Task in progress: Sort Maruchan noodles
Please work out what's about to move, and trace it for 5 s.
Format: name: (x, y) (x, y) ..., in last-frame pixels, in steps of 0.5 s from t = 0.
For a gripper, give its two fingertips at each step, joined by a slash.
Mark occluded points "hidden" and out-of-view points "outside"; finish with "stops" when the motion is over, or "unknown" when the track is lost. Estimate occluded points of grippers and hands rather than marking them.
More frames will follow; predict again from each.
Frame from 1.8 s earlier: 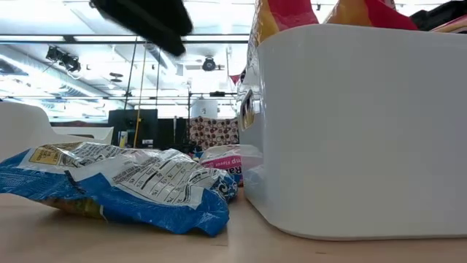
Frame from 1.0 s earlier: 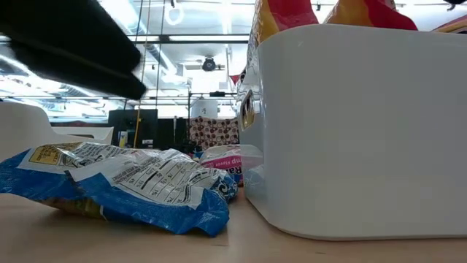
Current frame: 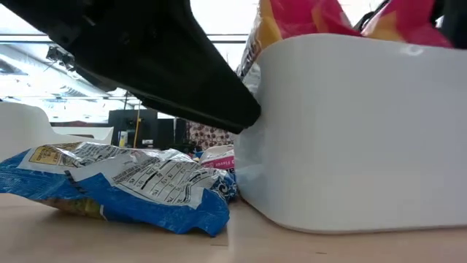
white plastic bin with red packets: (365, 134) (354, 136) (342, 138) (336, 139) (336, 139) (343, 138) (354, 137) stops
blue ramen packet: (117, 186) (115, 185) (112, 183) (111, 182) (111, 182) (107, 182) (102, 183) stops
red ramen packet: (299, 88) (282, 93) (265, 98) (255, 101) (255, 101) (257, 98) (259, 95) stops
red ramen packet: (339, 91) (318, 98) (297, 105) (285, 110) (285, 110) (317, 102) (365, 91) stops
red ramen packet: (405, 91) (380, 100) (355, 108) (340, 113) (340, 113) (340, 113) hidden hidden hidden hidden hidden
left gripper: (242, 130)/(258, 113) (198, 129)/(210, 117) (155, 129)/(162, 122) (128, 134)/(133, 130) (132, 146)/(138, 144) (131, 156)/(139, 155) (128, 154)/(136, 153) (143, 149)/(151, 148) (153, 156)/(162, 155) (149, 159)/(167, 159) (124, 153)/(165, 159)
right gripper: (431, 69)/(445, 73) (378, 73)/(391, 76) (325, 77)/(336, 79) (296, 82)/(307, 84) (328, 99)/(341, 100) (379, 107)/(393, 107) (385, 77)/(398, 78) (373, 57)/(385, 61) (375, 62)/(388, 66) (377, 66)/(391, 69) (378, 66)/(393, 69)

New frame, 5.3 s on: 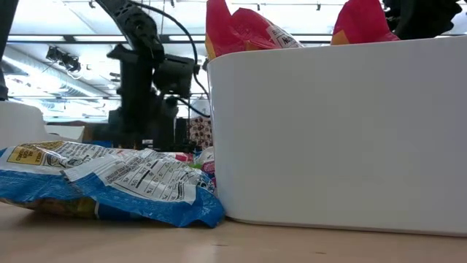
red beef ramen packet: (169, 162) (169, 162) (173, 157) hidden hidden hidden hidden (260, 4) stops
left gripper: (109, 150)/(163, 159) (133, 162)/(166, 161) (153, 159)/(169, 155) (209, 125)/(219, 118) (247, 96)/(254, 88) (252, 72)/(258, 64) (253, 38)/(261, 33) (254, 4)/(264, 1) (254, 3)/(264, 1) (254, 4)/(264, 1) outside
right gripper: (379, 66)/(394, 69) (383, 66)/(398, 69) (380, 62)/(394, 66) (317, 36)/(336, 52) (275, 13)/(299, 26) (269, 3)/(294, 0) (262, 2)/(280, 0) (255, 0)/(266, 0) stops

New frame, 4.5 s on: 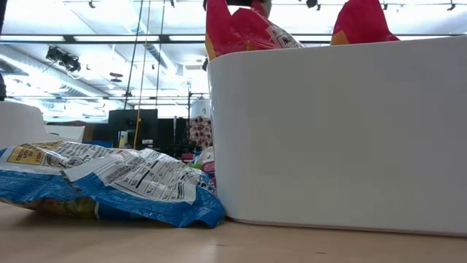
white plastic bin with red packets: (354, 137) (354, 137) (354, 137) (354, 137) (354, 137) (354, 137) (354, 137) (354, 136) (358, 134) (371, 133) (384, 132)
red ramen packet: (259, 95) (259, 95) (259, 95) (259, 95) (259, 95) (259, 95) (259, 95) (259, 95) (262, 93) (279, 89) (297, 85)
red ramen packet: (365, 91) (365, 91) (365, 91) (365, 91) (365, 91) (365, 91) (365, 91) (374, 90) (381, 86) (405, 84) (429, 82)
red beef ramen packet: (260, 4) (262, 4) (265, 4) (267, 4) hidden (328, 0) (405, 4) (401, 26) (416, 58) hidden hidden
left gripper: (254, 4)/(264, 1) outside outside outside (142, 28)/(146, 25) (121, 25)/(125, 21) (137, 7)/(142, 3) (141, 25)/(145, 21) (139, 40)/(145, 35) (140, 33)/(145, 29) (140, 27)/(145, 22)

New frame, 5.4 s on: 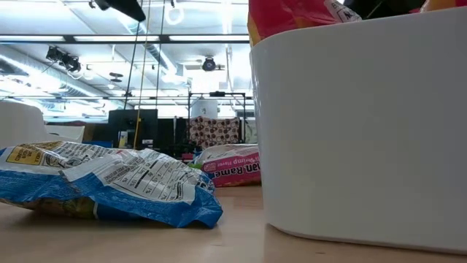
white plastic bin with red packets: (394, 131) (394, 131) (394, 131) (394, 131) (394, 131) (394, 131) (394, 131) (394, 131) (394, 131) (380, 132) (312, 134)
blue ramen packet: (101, 183) (101, 183) (101, 183) (101, 183) (101, 183) (101, 183) (108, 182) (141, 175) (167, 166) (167, 166) hidden
red ramen packet: (310, 82) (310, 82) (310, 82) (310, 82) (310, 82) (310, 82) (310, 82) (310, 82) (310, 82) (295, 83) (220, 91)
red ramen packet: (449, 80) (449, 80) (449, 80) (449, 80) (449, 80) (449, 80) (449, 80) (449, 80) (449, 80) (430, 82) (335, 90)
green lime ramen packet: (219, 164) (219, 164) (219, 164) (219, 164) (219, 164) (219, 164) (219, 164) hidden (235, 162) (235, 162) hidden
left gripper: (141, 21)/(145, 17) (140, 23)/(145, 19) (127, 46)/(132, 42) (115, 35)/(123, 32) (101, 16)/(107, 13) (89, 37)/(97, 34) (93, 87)/(103, 84) (154, 179)/(162, 175) (198, 138)/(204, 134) (174, 119)/(180, 116) (126, 107)/(133, 103)
right gripper: (358, 44)/(379, 44) (356, 16)/(404, 18) outside outside outside outside outside outside outside outside outside

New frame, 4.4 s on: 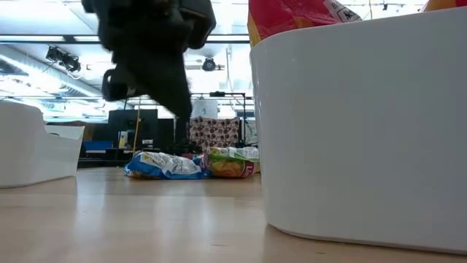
white plastic bin with red packets: (394, 131) (326, 134) (257, 136) (209, 138) (236, 138) (245, 139) (247, 139) (258, 139) (264, 140) stops
red ramen packet: (310, 82) (235, 89) (160, 96) (106, 102) (130, 103) (138, 104) (140, 104) (148, 104) (157, 106) stops
red ramen packet: (449, 80) (354, 89) (260, 97) (190, 104) (217, 104) (223, 105) (225, 105) (236, 105) (242, 107) stops
red ramen packet: hidden hidden hidden (314, 102) (339, 102) (344, 102) (343, 104) (327, 107) (336, 108) stops
red beef ramen packet: hidden hidden hidden (256, 123) (275, 122) (280, 121) (281, 123) hidden hidden hidden hidden
left gripper: (184, 122)/(190, 118) (136, 109)/(142, 106) (88, 96)/(95, 93) (55, 87)/(63, 84) (81, 90)/(88, 87) (88, 94)/(95, 91) (90, 94)/(97, 91) (99, 95)/(107, 92) (108, 85)/(115, 82) (154, 80)/(162, 77) (184, 96)/(196, 93)
right gripper: outside outside outside (317, 73)/(325, 73) (248, 46)/(253, 48) (273, 53)/(280, 57) (280, 54)/(286, 57) (321, 84)/(332, 84) (292, 77)/(303, 79) (317, 37)/(325, 36) (336, 11)/(341, 10)

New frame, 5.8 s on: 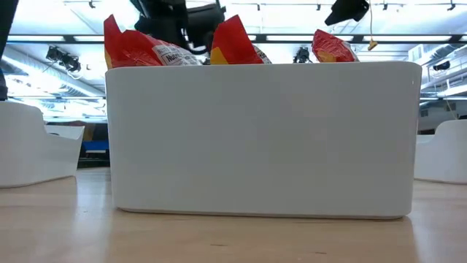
yellow ramen packet: hidden hidden hidden hidden (212, 6) hidden (236, 6) (236, 0) hidden (244, 0) (255, 8)
left gripper: (164, 131)/(201, 131) (143, 153)/(192, 153) (147, 161)/(184, 161) (175, 126)/(189, 126) (203, 0)/(216, 0) outside (223, 1)/(233, 0) (227, 0)/(236, 0) (230, 0)/(238, 0) (230, 1)/(237, 0) (200, 6)/(190, 0)
right gripper: (325, 23)/(328, 25) (321, 31)/(326, 33) (320, 32)/(325, 34) (324, 31)/(329, 33) (314, 19)/(317, 22) outside outside (259, 0)/(266, 0) outside (255, 2)/(259, 0) (255, 10)/(259, 2)

